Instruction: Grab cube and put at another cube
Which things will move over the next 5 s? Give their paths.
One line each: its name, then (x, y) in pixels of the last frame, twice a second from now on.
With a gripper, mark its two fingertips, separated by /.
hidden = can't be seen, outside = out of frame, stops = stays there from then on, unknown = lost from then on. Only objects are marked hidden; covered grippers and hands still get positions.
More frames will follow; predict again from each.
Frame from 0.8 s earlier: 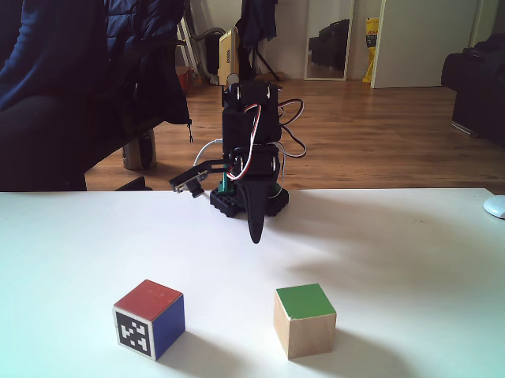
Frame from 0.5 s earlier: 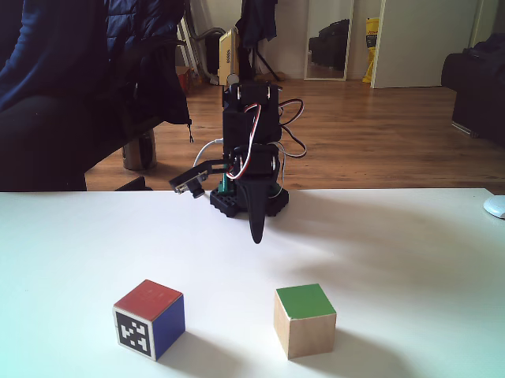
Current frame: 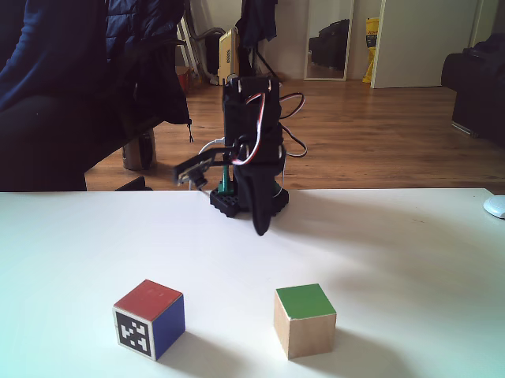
green-topped wooden cube: (305, 321) (305, 321) (305, 321) (305, 321) (305, 321) (304, 321) (302, 321) (300, 321) (278, 280) (212, 230) (171, 235)
gripper: (261, 238)/(262, 237) (294, 229)/(305, 233) (311, 251)/(328, 271) (316, 283)/(334, 322) (312, 298)/(329, 344) (314, 310)/(331, 358) (308, 319)/(321, 365) (304, 321)/(312, 355) (287, 291)/(286, 323) (228, 231)/(213, 250) (172, 231)/(147, 251)

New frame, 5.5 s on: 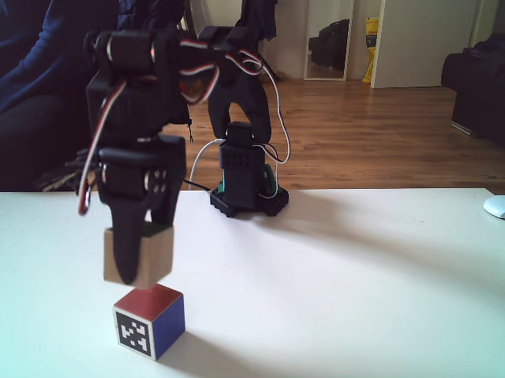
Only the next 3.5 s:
green-topped wooden cube: (139, 254) (143, 262) (147, 271) (150, 278) stops
gripper: (158, 258)/(129, 281) (169, 275)/(141, 301) (170, 276)/(132, 313) (208, 217)/(182, 241) (253, 120)/(250, 103) (264, 157)/(265, 147) (267, 231)/(267, 231) (274, 246)/(274, 246)

